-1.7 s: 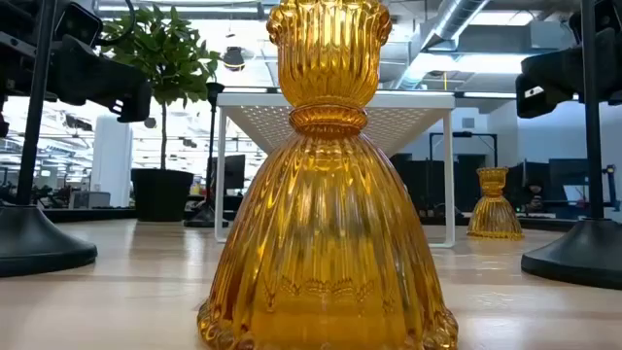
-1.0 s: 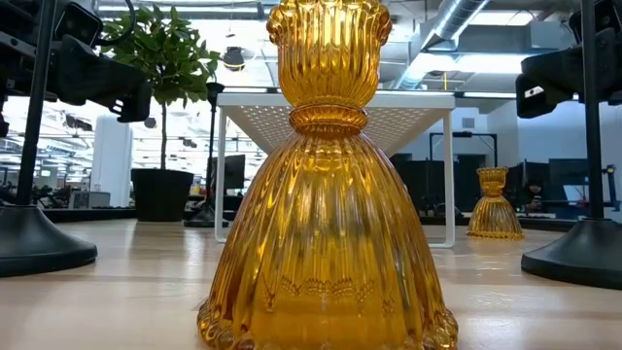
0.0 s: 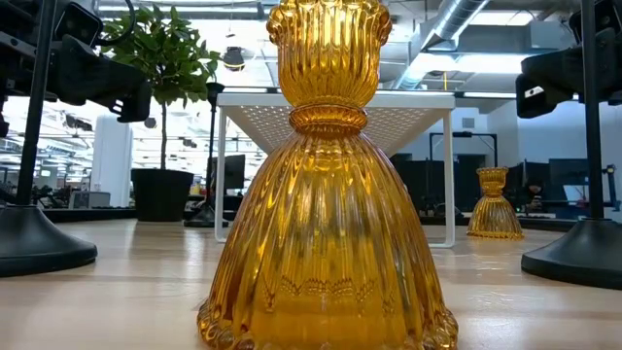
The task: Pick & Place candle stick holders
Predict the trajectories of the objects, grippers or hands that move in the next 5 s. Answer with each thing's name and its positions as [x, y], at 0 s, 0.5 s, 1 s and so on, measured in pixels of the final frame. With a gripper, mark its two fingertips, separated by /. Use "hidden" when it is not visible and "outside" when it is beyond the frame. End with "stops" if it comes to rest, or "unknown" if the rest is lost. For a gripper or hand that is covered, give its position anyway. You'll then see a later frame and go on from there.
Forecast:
black metal candlestick holder: [586, 199] [586, 199] [586, 199] [586, 199] [586, 199] [586, 199] [586, 199] [586, 199] [589, 200] [597, 203] [605, 206]
robot's right gripper: [523, 67]/[523, 67] [524, 67]/[524, 67] [523, 67]/[523, 67] [522, 67]/[522, 67] [522, 67]/[522, 67] [540, 58]/[540, 58] [551, 65]/[551, 65] [592, 56]/[555, 76] [611, 13]/[564, 39] [599, 6]/[548, 37] outside/[590, 51]

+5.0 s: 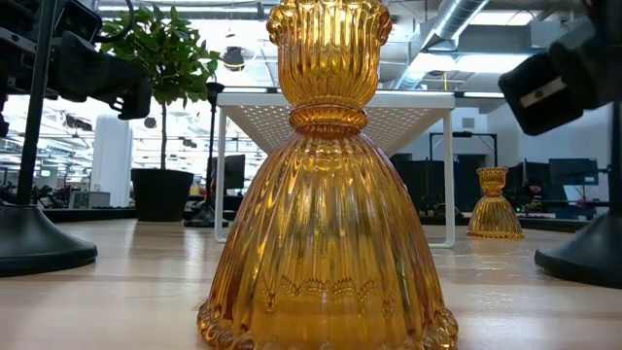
black metal candlestick holder: [605, 206] [586, 154] [568, 102] [549, 51] hidden hidden hidden hidden hidden hidden hidden
robot's left gripper: [155, 63]/[154, 62] [155, 62]/[154, 61] [155, 62]/[154, 62] [165, 63]/[165, 63] [168, 61]/[168, 61] [172, 64]/[171, 64] [172, 64]/[171, 64] [172, 65]/[172, 65] [175, 80]/[175, 80] [176, 81]/[176, 81] [182, 89]/[182, 89]
robot's right gripper: outside/[590, 51] [602, 45]/[560, 69] [570, 11]/[566, 14] outside outside [348, 71]/[348, 71] [357, 78]/[357, 78] [353, 85]/[353, 85] [356, 86]/[356, 93] [406, 72]/[404, 83] [439, 86]/[435, 92]

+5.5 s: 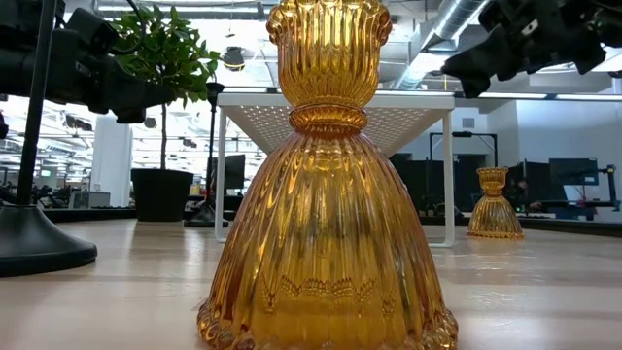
black metal candlestick holder: [209, 163] [209, 163] [209, 163] [209, 163] [209, 163] [209, 163] [209, 163] [209, 163] [209, 159] [215, 126] [239, 60]
robot's left gripper: [182, 89]/[182, 89] [186, 108]/[185, 107] [195, 121]/[198, 120] [199, 120]/[209, 118] [206, 127]/[216, 125] [215, 127]/[226, 124] [221, 127]/[232, 125] [223, 127]/[229, 125] [225, 126]/[227, 126] [225, 96]/[226, 96] [263, 22]/[264, 21]

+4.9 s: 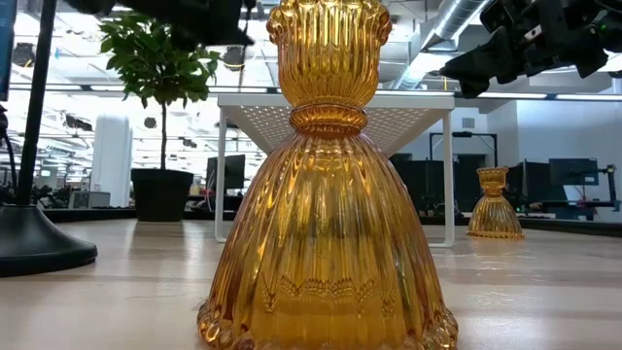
robot's left gripper: [254, 31]/[255, 31] [294, 42]/[295, 42] [304, 56]/[304, 55] [303, 58]/[306, 55] [301, 58]/[307, 53] [293, 33]/[300, 26] [263, 23]/[264, 19] [218, 32]/[218, 32] [153, 31]/[153, 30] [77, 38]/[75, 38] [101, 58]/[81, 52]

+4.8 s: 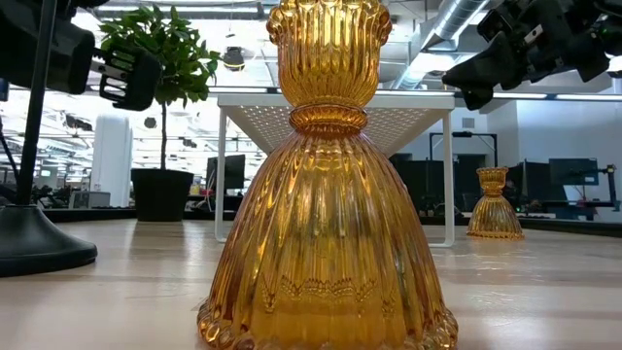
black metal candlestick holder: [32, 190] [33, 189] [37, 187] [33, 188] [26, 186] [65, 124] [171, 56] [277, 56] hidden hidden hidden
robot's left gripper: [84, 34]/[81, 33] [116, 76]/[66, 58] [136, 89]/[67, 57] [91, 39]/outside [73, 26]/[39, 8] outside outside outside [355, 43]/[356, 43] [350, 50]/[351, 50] [348, 57]/[349, 56]
robot's right gripper: [447, 75]/[444, 79] [447, 75]/[443, 79] [448, 76]/[444, 80] [448, 76]/[444, 80] [448, 76]/[444, 80] [448, 77]/[444, 80] [448, 77]/[444, 80] [453, 88]/[449, 92] [455, 92]/[451, 95] stops

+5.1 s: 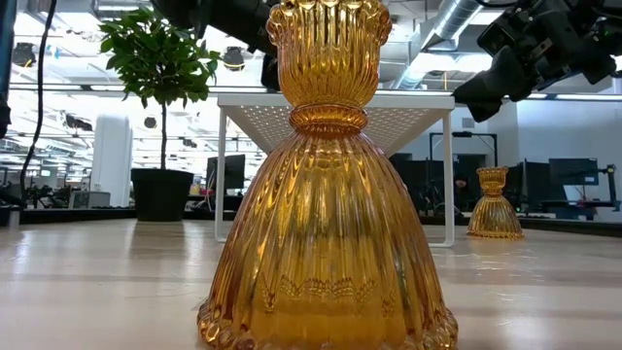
robot's left gripper: [347, 57]/[348, 57] [346, 57]/[349, 55] [343, 58]/[351, 53] [333, 30]/[343, 21] outside outside outside outside [239, 10]/[239, 10] [233, 30]/[233, 29] [233, 30]/[233, 30]
robot's right gripper: [456, 94]/[452, 97] [456, 94]/[452, 97] [456, 94]/[452, 97] [459, 99]/[455, 102] [459, 99]/[455, 102] [459, 98]/[455, 102] [457, 95]/[454, 99] [461, 116]/[461, 116] [471, 125]/[471, 125] [468, 118]/[468, 118] [475, 97]/[475, 97]

